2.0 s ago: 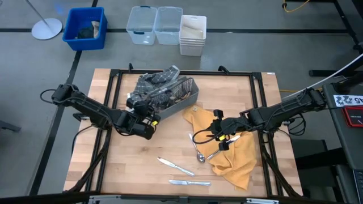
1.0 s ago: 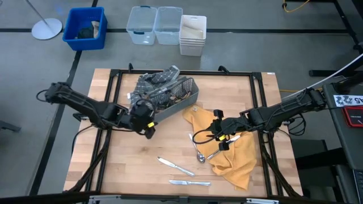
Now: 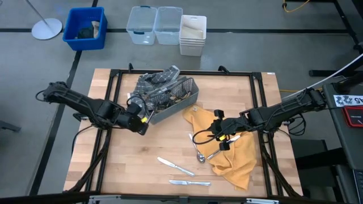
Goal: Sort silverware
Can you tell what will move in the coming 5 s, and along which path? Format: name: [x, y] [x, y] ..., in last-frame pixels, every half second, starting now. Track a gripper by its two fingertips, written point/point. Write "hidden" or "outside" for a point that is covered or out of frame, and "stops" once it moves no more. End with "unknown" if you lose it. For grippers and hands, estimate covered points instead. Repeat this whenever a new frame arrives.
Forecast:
silver utensil: [153, 113] [153, 113] [153, 113] [154, 112] [158, 109] [156, 107] [154, 90] [162, 87] [167, 94] [170, 101] [172, 106]
gray cutlery basket: [171, 100] [171, 100] [171, 100] [172, 100] [176, 102] stops
robot's left gripper: [142, 121]/[146, 124] [143, 122]/[148, 125] [146, 124]/[150, 127] [146, 124]/[150, 127] [148, 124]/[149, 125] [147, 123]/[147, 123] [145, 109]/[145, 109] [154, 102]/[154, 103] [159, 111]/[159, 112] [161, 116]/[161, 117] [166, 119]/[166, 120]
robot's right gripper: [208, 136]/[207, 131] [208, 136]/[207, 131] [208, 136]/[208, 131] [208, 136]/[208, 131] [208, 136]/[208, 131] [208, 136]/[207, 131] [200, 127]/[200, 121] [184, 103]/[185, 97] [178, 98]/[178, 92] [178, 98]/[178, 92] [179, 101]/[178, 95]

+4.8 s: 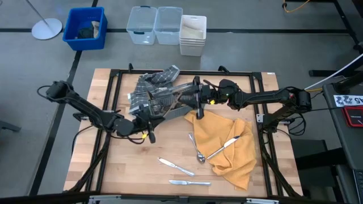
robot's left gripper: [165, 118]/[165, 119] [166, 119]/[166, 120] [166, 117]/[166, 118] [162, 112]/[164, 118] [150, 110]/[151, 115] [148, 111]/[150, 116] [148, 111]/[150, 116] [148, 111]/[150, 116] [149, 113]/[151, 117] [152, 122]/[153, 127] [159, 133]/[160, 138]
robot's right gripper: [178, 100]/[178, 94] [179, 101]/[178, 97] [179, 100]/[179, 100] [178, 96]/[178, 96] [173, 95]/[173, 95] [173, 97]/[173, 97] [168, 102]/[168, 102] [162, 103]/[162, 103] [159, 104]/[159, 99] [170, 109]/[169, 104] [187, 144]/[187, 140]

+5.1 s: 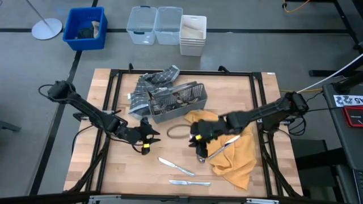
robot's right gripper: [189, 146]/[190, 142] [192, 153]/[194, 149] [193, 154]/[196, 151] [195, 152]/[198, 149] [194, 153]/[196, 150] [194, 153]/[197, 149] [195, 153]/[198, 150] [196, 154]/[198, 151] [197, 152]/[200, 149] [197, 152]/[199, 149] [192, 154]/[194, 150]

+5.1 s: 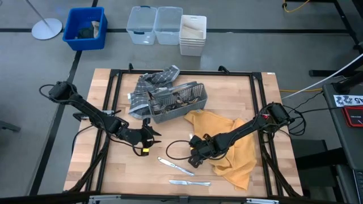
silver spoon: [197, 150] [197, 150] [196, 149] [190, 149] [179, 152] [176, 144] [175, 141] stops
robot's left gripper: [161, 136]/[161, 141] [161, 136]/[161, 141] [161, 136]/[161, 141] [161, 136]/[161, 141] [165, 137]/[165, 142] [166, 137]/[166, 142] [165, 139]/[165, 144] [163, 139]/[163, 144] [165, 142]/[165, 144] stops
robot's right gripper: [192, 154]/[194, 150] [195, 151]/[197, 147] [194, 152]/[196, 148] [192, 151]/[192, 150] [182, 152]/[182, 152] [178, 142]/[178, 141] [178, 138]/[178, 138] stops

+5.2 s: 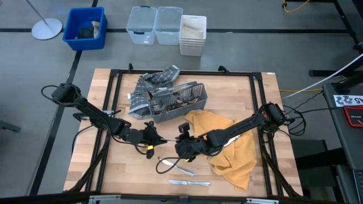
silver spoon: [176, 141] [178, 135] [182, 121] [184, 112] [186, 107] [187, 105] [188, 106] [189, 106] [189, 107] [188, 105] [188, 103]
robot's left gripper: [167, 142]/[167, 142] [169, 137]/[169, 137] [172, 125]/[172, 125] [173, 119]/[173, 119] [174, 113]/[174, 113] [178, 113]/[178, 113] [179, 114]/[179, 114] [179, 115]/[179, 115] [179, 115]/[179, 116] [178, 113]/[180, 118] [178, 115]/[180, 120]
robot's right gripper: [176, 140]/[176, 138] [179, 138]/[178, 133] [208, 122]/[209, 117] [217, 116]/[220, 112] [208, 108]/[209, 105] [198, 105]/[198, 101] [196, 106]/[197, 101] [197, 102]/[197, 101] [197, 102]/[197, 102] [198, 100]/[198, 99] [203, 97]/[203, 96]

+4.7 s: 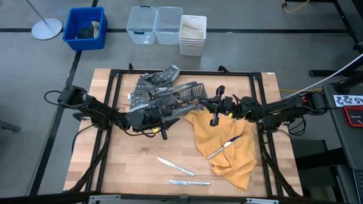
robot's right gripper: [199, 99]/[200, 99] [206, 92]/[207, 92] [202, 87]/[203, 86] [190, 93]/[191, 92] [187, 97]/[187, 96] [189, 96]/[191, 90] [197, 110]/[198, 104] [218, 142]/[218, 136] [223, 154]/[222, 148] [223, 152]/[223, 147] [223, 152]/[223, 151]

